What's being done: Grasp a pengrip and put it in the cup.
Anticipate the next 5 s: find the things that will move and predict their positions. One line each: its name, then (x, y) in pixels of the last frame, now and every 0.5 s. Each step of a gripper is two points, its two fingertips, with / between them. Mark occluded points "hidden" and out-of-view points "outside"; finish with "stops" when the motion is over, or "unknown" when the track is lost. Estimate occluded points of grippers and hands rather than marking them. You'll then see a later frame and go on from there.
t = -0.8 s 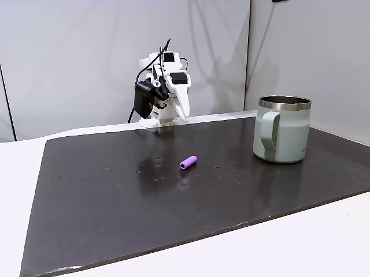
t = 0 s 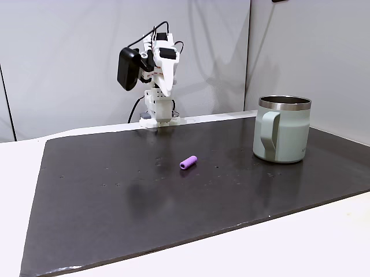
purple pen grip: (188, 163) (188, 163) (188, 163) (188, 163) (188, 163) (181, 160) (188, 141) (229, 100) (270, 81) (283, 84) hidden
white robot gripper: (166, 96)/(169, 95) (154, 83)/(157, 82) (150, 102)/(152, 100) (158, 135)/(182, 133) (176, 158)/(201, 162) (175, 158)/(189, 160) (186, 140)/(194, 141) (225, 100)/(235, 99) (265, 81)/(275, 79) (278, 85)/(292, 79) (278, 85)/(310, 68)

